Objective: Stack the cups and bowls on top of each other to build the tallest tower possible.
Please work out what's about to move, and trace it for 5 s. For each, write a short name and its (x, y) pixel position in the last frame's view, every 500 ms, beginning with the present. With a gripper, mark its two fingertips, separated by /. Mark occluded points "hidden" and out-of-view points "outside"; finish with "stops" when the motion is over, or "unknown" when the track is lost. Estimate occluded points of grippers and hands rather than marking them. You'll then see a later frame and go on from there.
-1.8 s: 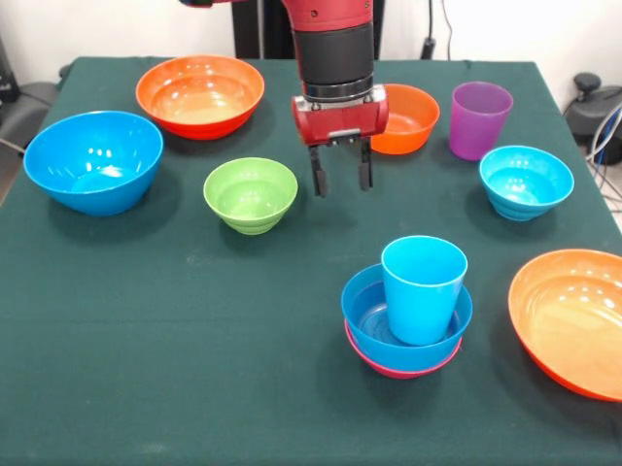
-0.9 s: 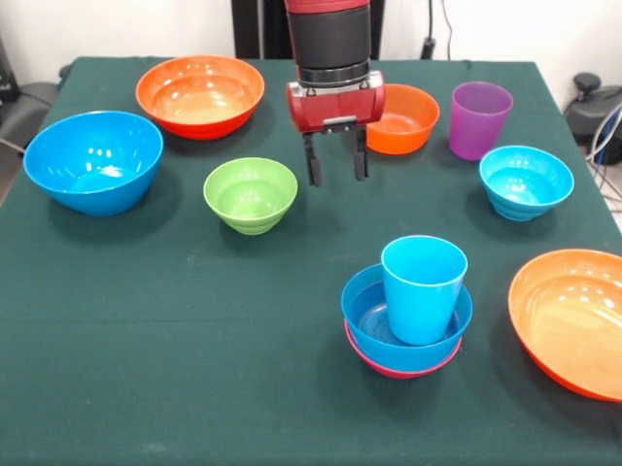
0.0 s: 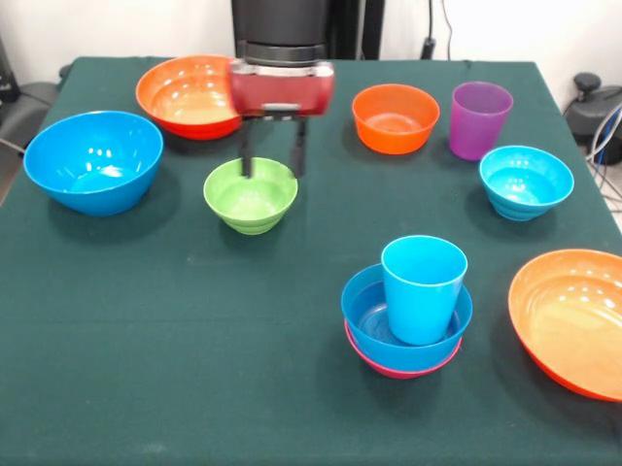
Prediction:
green bowl: (251, 195) (251, 195) (251, 195) (251, 195) (251, 195) (269, 197) (284, 197) (285, 191) (284, 189) (278, 193) (257, 210)
gripper: (313, 172)/(278, 173) (251, 186)/(215, 185) (299, 198)/(264, 199) (305, 199)/(271, 201) (306, 199)/(271, 201) (332, 203)/(299, 206) (353, 205)/(322, 210) (350, 207)/(319, 211) (347, 206)/(316, 210) (328, 205)/(295, 209) (282, 204)/(248, 205)

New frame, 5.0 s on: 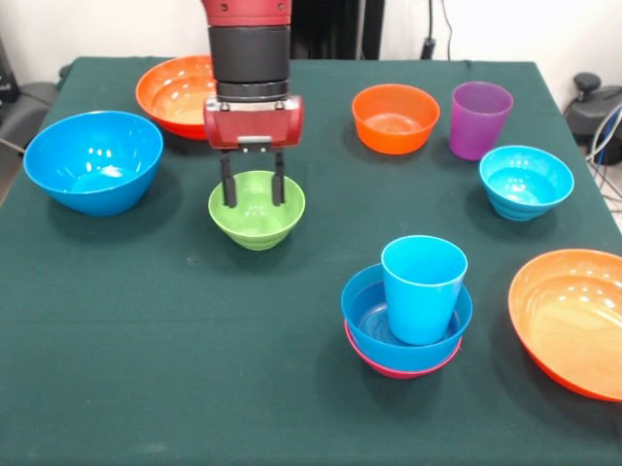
green bowl: (257, 210) (257, 210) (267, 209) (281, 210) (267, 212) (245, 216) stops
gripper: (276, 204)/(242, 205) (278, 204)/(243, 205) (309, 205)/(275, 207) (327, 205)/(294, 208) (305, 205)/(271, 207) (280, 199)/(245, 200) (279, 196)/(245, 197) (290, 196)/(255, 197) (290, 196)/(255, 197) (291, 196)/(257, 198) (316, 195)/(282, 197)

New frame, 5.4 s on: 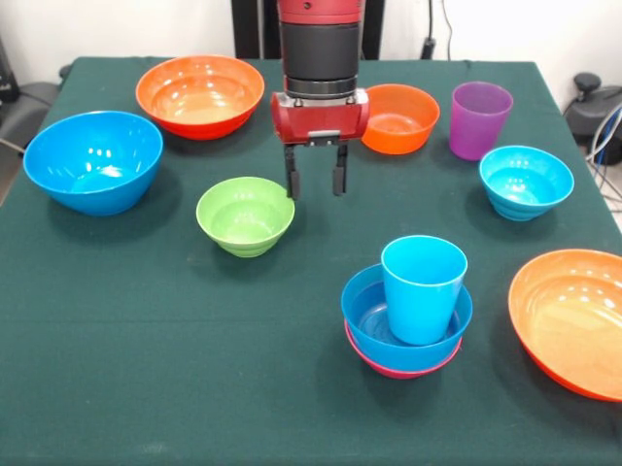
green bowl: (245, 216) (239, 220) (230, 226) (220, 232) (214, 236) stops
gripper: (338, 194)/(305, 196) (324, 197)/(292, 199) (313, 202)/(280, 205) (304, 201)/(270, 203) (276, 178)/(240, 178) (280, 175)/(243, 175) (316, 181)/(281, 182) (316, 185)/(282, 187) (300, 194)/(265, 195) (297, 200)/(262, 201) (297, 201)/(262, 202)

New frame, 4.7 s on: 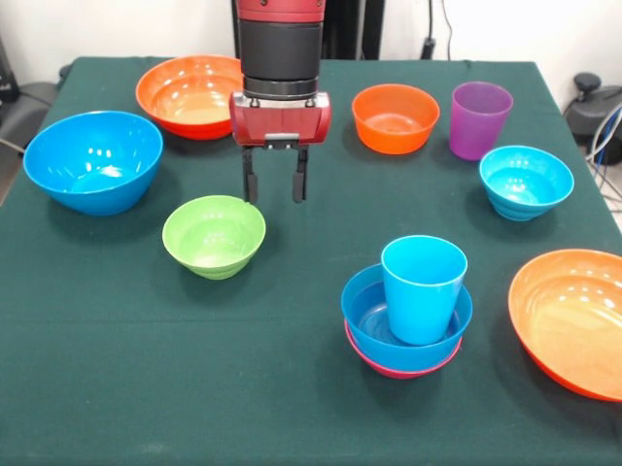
green bowl: (214, 236) (214, 236) (214, 236) (218, 234) (230, 229) (216, 233) (194, 246) (195, 249) (231, 246) (248, 229) (247, 203)
gripper: (297, 200)/(263, 201) (295, 202)/(260, 203) (292, 212)/(257, 213) (296, 224)/(262, 225) (299, 230)/(265, 232) (289, 236)/(255, 237) (247, 243)/(247, 243) (248, 243)/(248, 243) (281, 243)/(281, 243) (302, 222)/(302, 222) (300, 195)/(300, 195)

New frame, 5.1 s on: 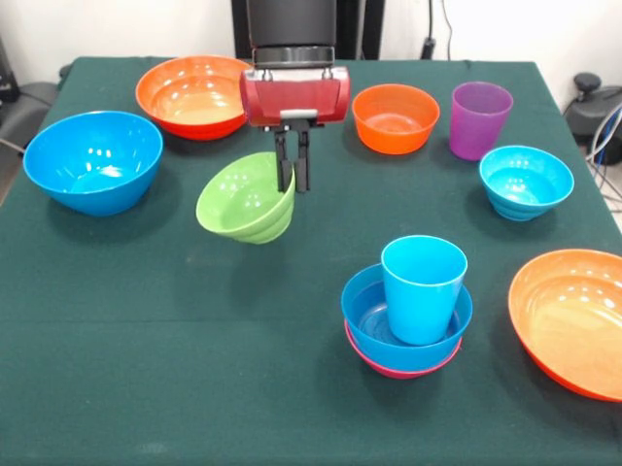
green bowl: (247, 198) (242, 178) (234, 150) (246, 140) (304, 141) (321, 142) (318, 140) (332, 136) (376, 141) (397, 151) (399, 161)
gripper: (299, 189)/(299, 189) (295, 169)/(295, 169) (288, 145)/(288, 145) (305, 137)/(305, 137) (365, 137)/(365, 137) (380, 139)/(380, 139) (375, 138)/(375, 138) (393, 135)/(393, 135) (449, 137)/(449, 137) (468, 150)/(468, 150) (469, 161)/(469, 161)

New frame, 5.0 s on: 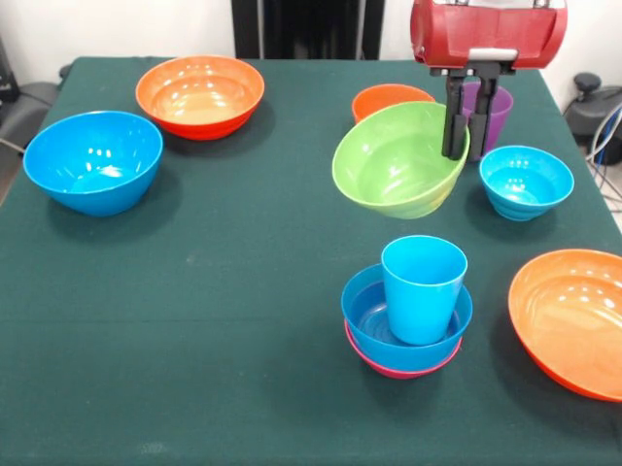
green bowl: (400, 160) (384, 170) (379, 176) (381, 178) (388, 179) (395, 183) (396, 203) (385, 217) (379, 208) (377, 178) (375, 145)
light blue cup: (423, 289) (423, 289) (423, 289) (423, 289) (423, 289) (423, 289) (423, 289) (421, 288) (412, 282) stops
gripper: (469, 159)/(469, 159) (449, 171)/(449, 171) (439, 179)/(439, 179) (446, 178)/(446, 178) (455, 179)/(455, 179) (467, 182)/(467, 182) (467, 206)/(467, 206) (449, 223)/(449, 223) (442, 221)/(442, 221) (442, 186)/(442, 186) (444, 151)/(444, 151)

